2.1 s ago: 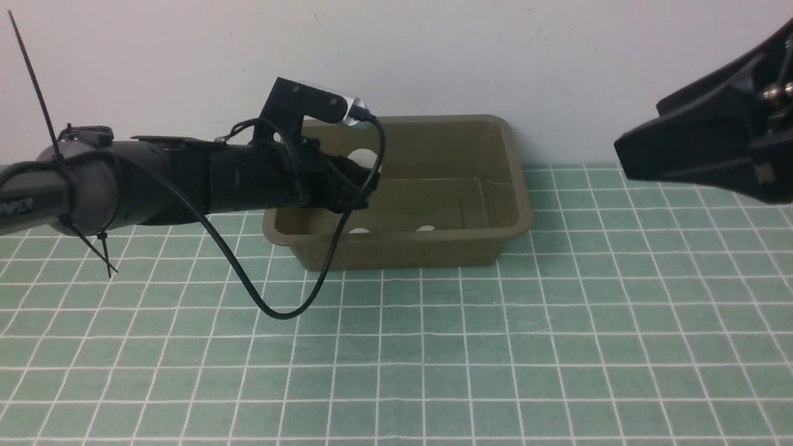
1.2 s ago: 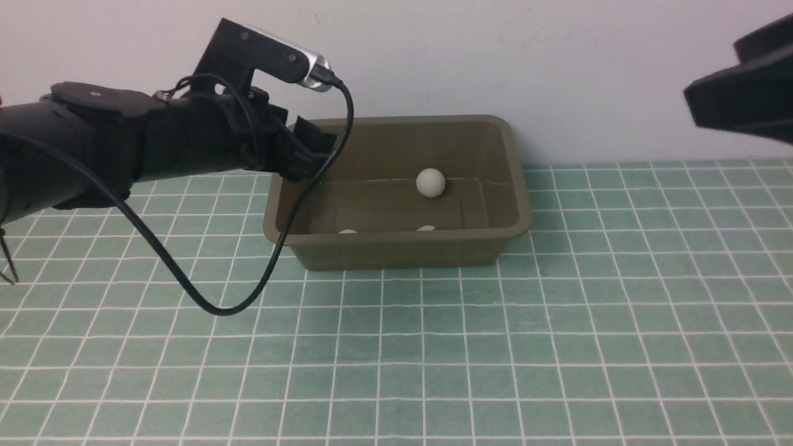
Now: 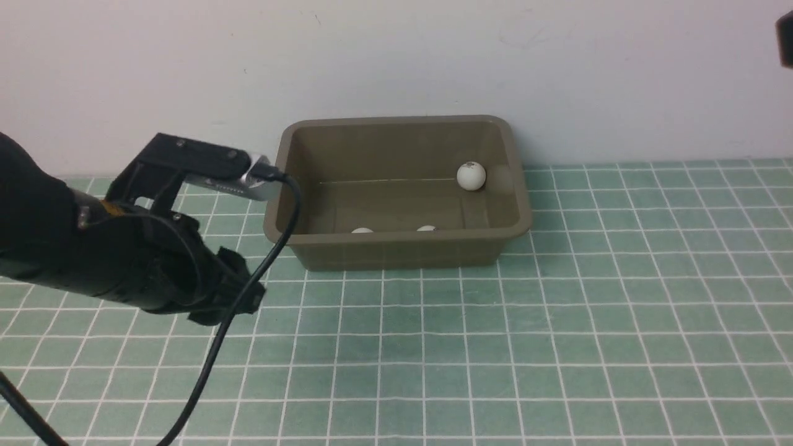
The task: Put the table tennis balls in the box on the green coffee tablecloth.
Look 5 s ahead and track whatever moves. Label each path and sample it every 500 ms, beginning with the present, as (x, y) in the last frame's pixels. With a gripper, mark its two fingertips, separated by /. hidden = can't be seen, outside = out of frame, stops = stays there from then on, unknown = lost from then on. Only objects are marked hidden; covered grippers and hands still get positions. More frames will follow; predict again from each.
robot's left gripper: (147, 263)/(182, 274) (110, 196)/(150, 210) (110, 185)/(150, 199) (111, 185)/(151, 200) (113, 186)/(153, 200) (114, 188)/(154, 202) (119, 192)/(158, 205) (121, 195)/(161, 207) (126, 198)/(165, 209) (126, 201)/(166, 213) (155, 215)/(192, 221)

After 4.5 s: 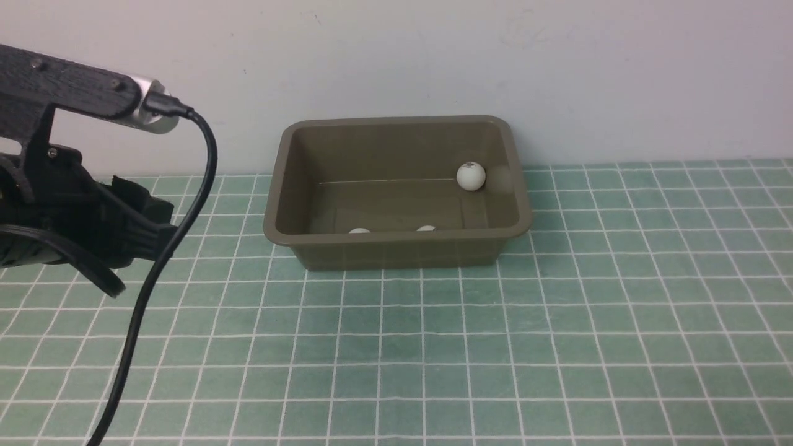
robot's left gripper: (126, 201)/(166, 213) (155, 215)/(192, 221) (118, 194)/(158, 206) outside outside outside stops

